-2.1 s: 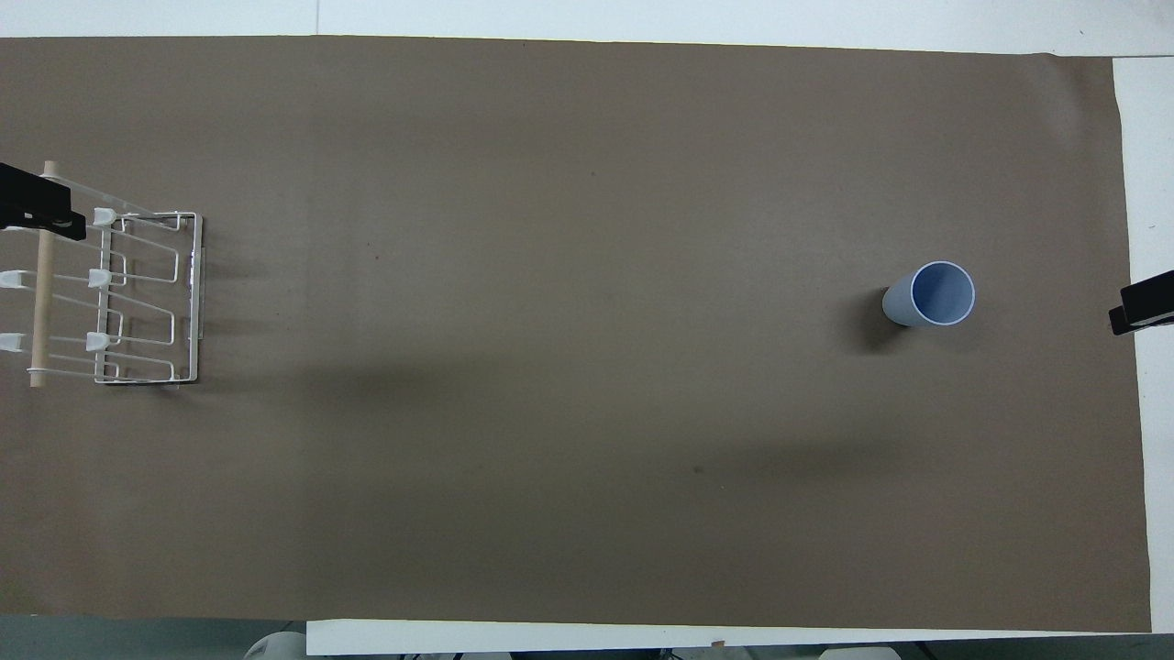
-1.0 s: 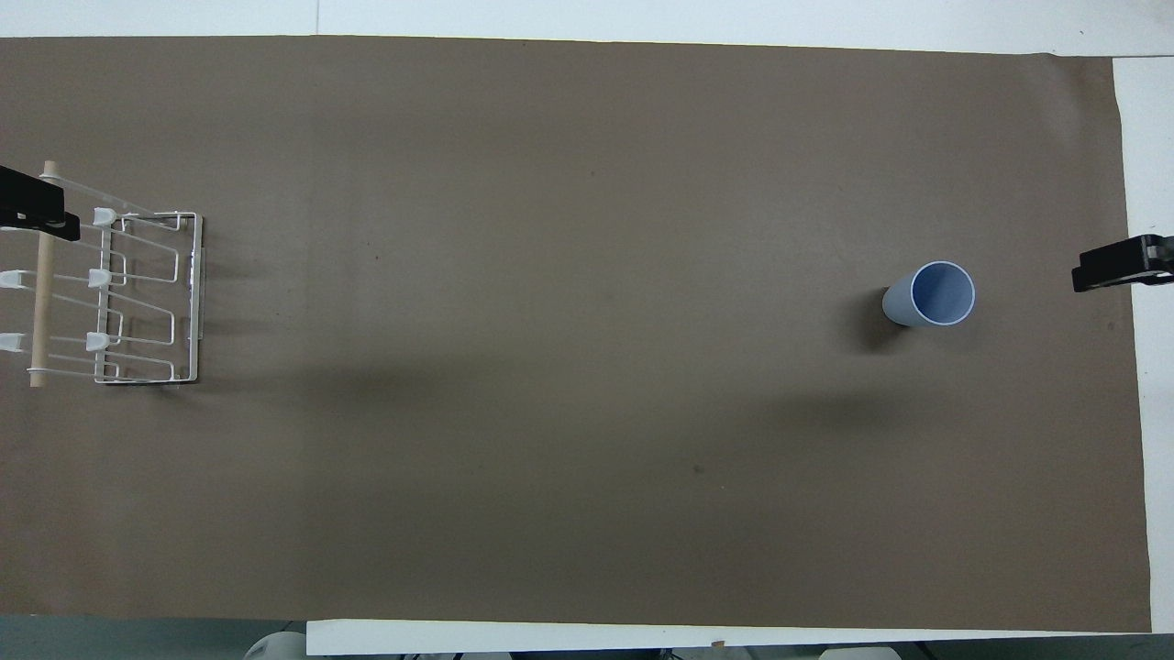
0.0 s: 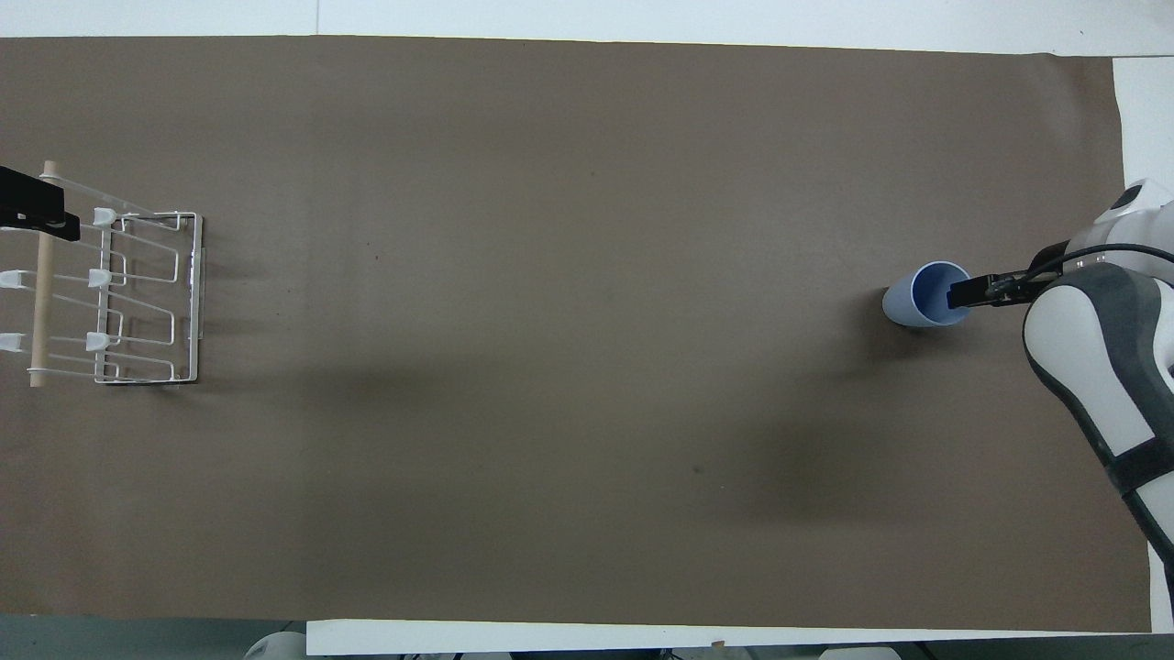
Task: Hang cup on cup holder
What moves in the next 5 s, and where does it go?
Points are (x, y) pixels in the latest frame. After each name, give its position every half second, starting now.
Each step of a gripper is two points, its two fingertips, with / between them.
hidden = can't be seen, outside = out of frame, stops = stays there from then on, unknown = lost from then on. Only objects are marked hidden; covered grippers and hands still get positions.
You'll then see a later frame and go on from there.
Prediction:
blue plastic cup: (930, 295) (930, 295) (930, 299) (927, 288) (779, 293) (653, 294) (605, 269) (581, 252) (577, 252) (572, 261) (572, 262)
robot's left gripper: (66, 227)/outside (66, 227)/outside (66, 227)/outside (66, 228)/outside (66, 228)/outside (66, 228)/outside (88, 228)/outside (226, 251)/(142, 304) (367, 189)/(346, 292) (445, 174)/(459, 276) (528, 237)/(537, 334)
robot's right gripper: (1022, 299)/(954, 304) (994, 294)/(931, 299) (961, 304)/(948, 306) (956, 291)/(952, 291) (814, 293)/(811, 293) (668, 306)/(665, 305) (637, 291)/(635, 289) (608, 276)/(605, 274) (607, 278)/(605, 276) (601, 285)/(598, 283) (600, 287)/(597, 285)

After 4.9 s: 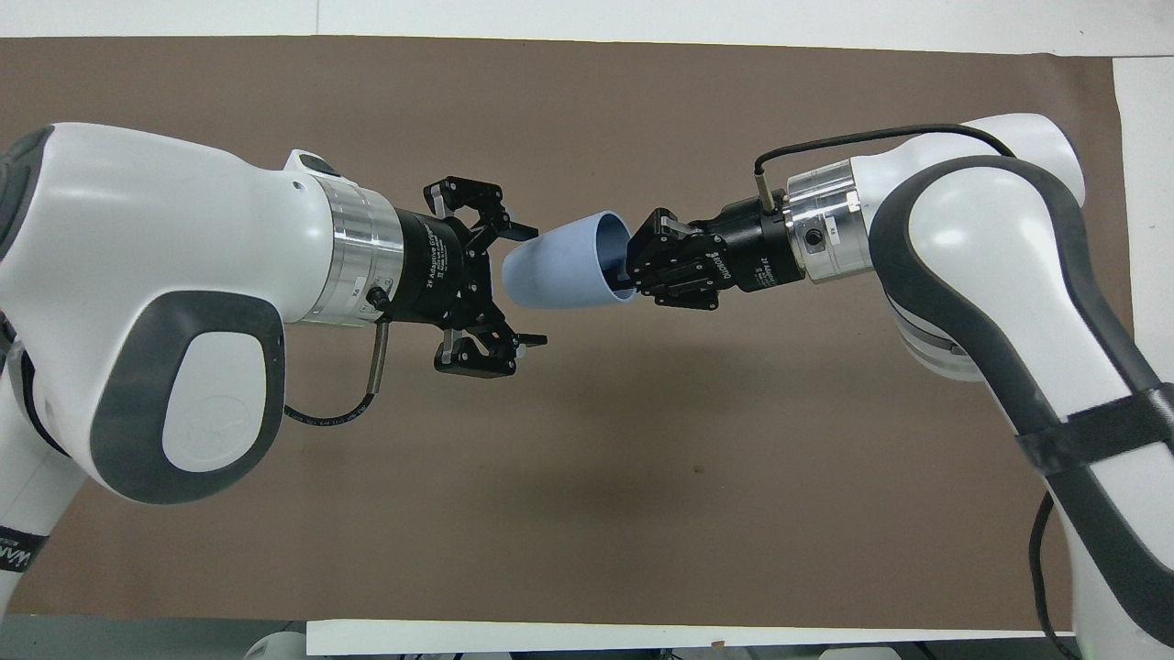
blue plastic cup: (572, 262) (572, 262) (572, 262) (574, 264) (574, 264) (576, 262) (423, 281) hidden hidden (31, 134) (39, 152)
robot's left gripper: (526, 233)/(534, 331) (524, 231)/(535, 326) (552, 225)/(568, 314) (557, 233)/(570, 306) (557, 233)/(570, 306) (553, 233)/(569, 305) (408, 251)/(417, 318) (124, 148)/(128, 226) (41, 125)/(15, 194) (66, 109)/(27, 165) (68, 134)/(29, 186)
robot's right gripper: (600, 287)/(597, 285) (600, 288)/(597, 286) (600, 289)/(597, 287) (601, 290)/(598, 287) (601, 290)/(598, 286) (711, 284)/(673, 256) (969, 248)/(899, 228) (1150, 283)/(1042, 276) outside/(1109, 298) outside/(1127, 301) outside/(1120, 306)

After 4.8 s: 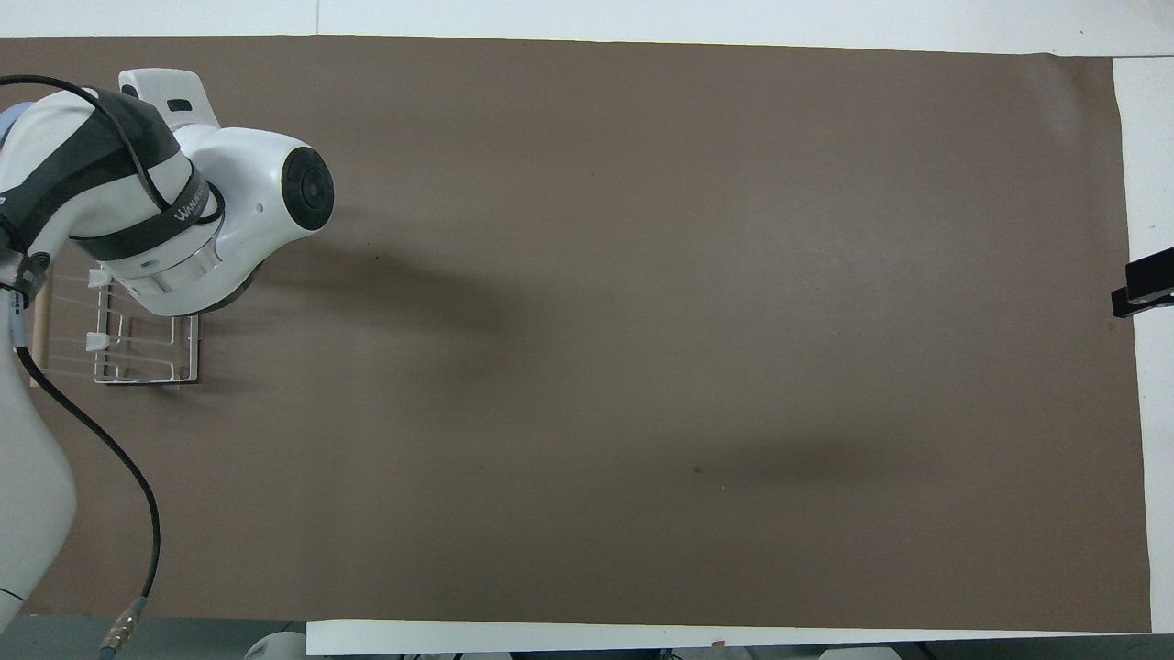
blue plastic cup: (29, 143) (57, 170) (68, 185) hidden hidden (145, 227) stops
robot's left gripper: (63, 124)/(24, 178) (79, 151)/(44, 204) (86, 162)/(57, 217) (95, 163)/(60, 231) (71, 137)/(34, 210) (62, 131)/outside (170, 195)/(94, 249) (151, 236)/(55, 264) (103, 226)/outside (87, 221)/outside (92, 231)/outside

